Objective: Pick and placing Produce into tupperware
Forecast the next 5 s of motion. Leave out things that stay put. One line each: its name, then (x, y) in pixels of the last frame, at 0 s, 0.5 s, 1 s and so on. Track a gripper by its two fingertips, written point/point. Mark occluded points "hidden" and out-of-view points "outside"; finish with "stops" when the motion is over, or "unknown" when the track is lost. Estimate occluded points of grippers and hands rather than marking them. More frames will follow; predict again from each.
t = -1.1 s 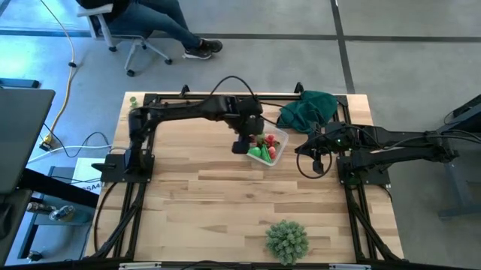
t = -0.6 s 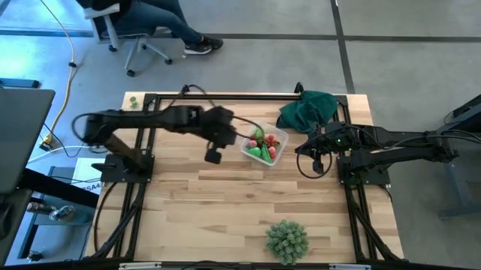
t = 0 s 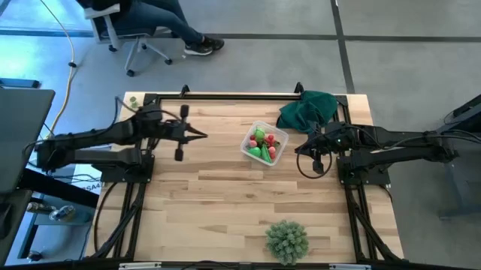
robot's left gripper: (209, 136)/(209, 136) (193, 137)/(193, 137) (191, 139)/(191, 139) (189, 139)/(189, 139) (187, 139)/(187, 139) (189, 136)/(189, 136) stops
robot's right gripper: (295, 152)/(295, 151) (295, 152)/(295, 151) (295, 152)/(295, 151) (295, 152)/(295, 151) (295, 152)/(295, 151) (295, 152)/(295, 151) (295, 152)/(295, 151) (295, 152)/(295, 151) (287, 133)/(287, 132) (337, 119)/(336, 117) (347, 127)/(347, 127)

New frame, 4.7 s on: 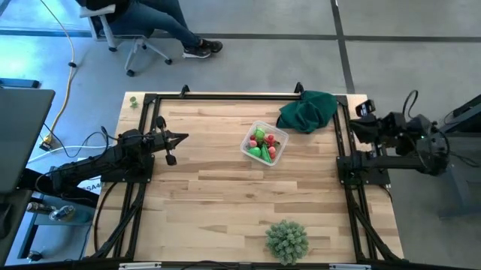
robot's right gripper: (346, 121)/(346, 120) (333, 132)/(333, 132) (311, 146)/(311, 146) (305, 150)/(305, 150) (301, 152)/(301, 152) stops

